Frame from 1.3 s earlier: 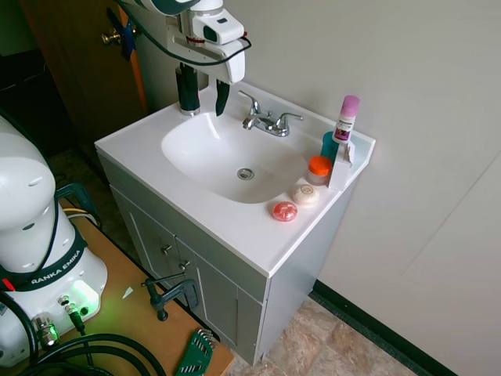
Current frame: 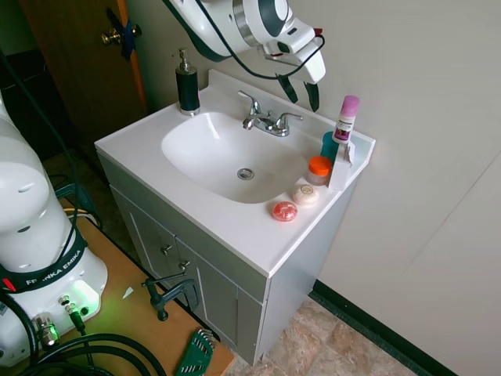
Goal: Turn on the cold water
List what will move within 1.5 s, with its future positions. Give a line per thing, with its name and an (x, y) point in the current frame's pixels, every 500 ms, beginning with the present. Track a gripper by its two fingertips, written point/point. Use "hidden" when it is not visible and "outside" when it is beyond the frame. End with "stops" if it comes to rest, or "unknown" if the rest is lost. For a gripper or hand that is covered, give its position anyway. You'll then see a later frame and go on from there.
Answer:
gripper: (314, 104)/(294, 97) (316, 114)/(296, 108) (315, 119)/(295, 113) (319, 116)/(300, 109)

